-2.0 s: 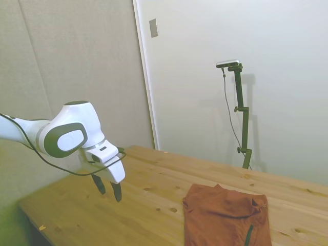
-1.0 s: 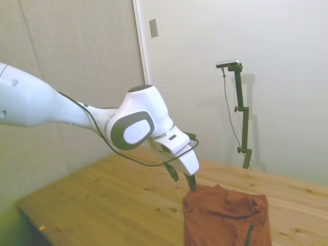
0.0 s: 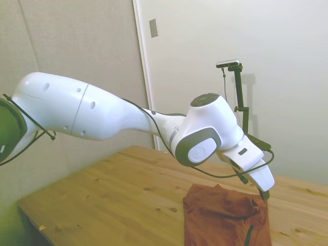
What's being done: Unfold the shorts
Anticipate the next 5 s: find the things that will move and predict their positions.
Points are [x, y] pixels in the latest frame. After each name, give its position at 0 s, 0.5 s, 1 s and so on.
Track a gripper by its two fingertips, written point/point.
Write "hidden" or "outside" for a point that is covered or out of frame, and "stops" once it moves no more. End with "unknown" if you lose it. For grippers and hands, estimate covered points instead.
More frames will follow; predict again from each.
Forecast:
rust-brown shorts: [227, 217] [227, 217] [227, 217] [227, 217] [227, 217] [227, 217] [224, 212] [213, 208] [207, 206] [201, 204] [195, 203]
gripper: [266, 198]/[248, 183] [266, 205]/[249, 189] [260, 211]/[244, 194] [256, 210]/[245, 198] [250, 205]/[246, 201] [242, 194]/[242, 194] [203, 164]/[203, 164] [177, 158]/[177, 158] [158, 154]/[158, 154] [155, 161]/[155, 161] [159, 154]/[154, 155]

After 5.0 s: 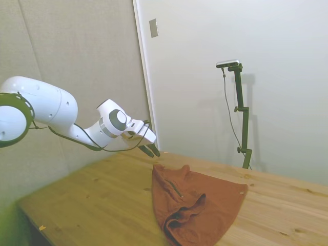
rust-brown shorts: [195, 203] [195, 203] [195, 203] [195, 203] [195, 203] [195, 203] [195, 203] [196, 202] [195, 202] [189, 203] [182, 203]
gripper: [159, 154]/[154, 155] [185, 163]/[171, 163] [201, 184]/[181, 183] [207, 186]/[187, 185] [213, 197]/[192, 194] [210, 200]/[189, 197] [207, 201]/[194, 198] [202, 197]/[199, 197] [175, 180]/[175, 180] [126, 190]/[126, 190] [115, 202]/[115, 202]

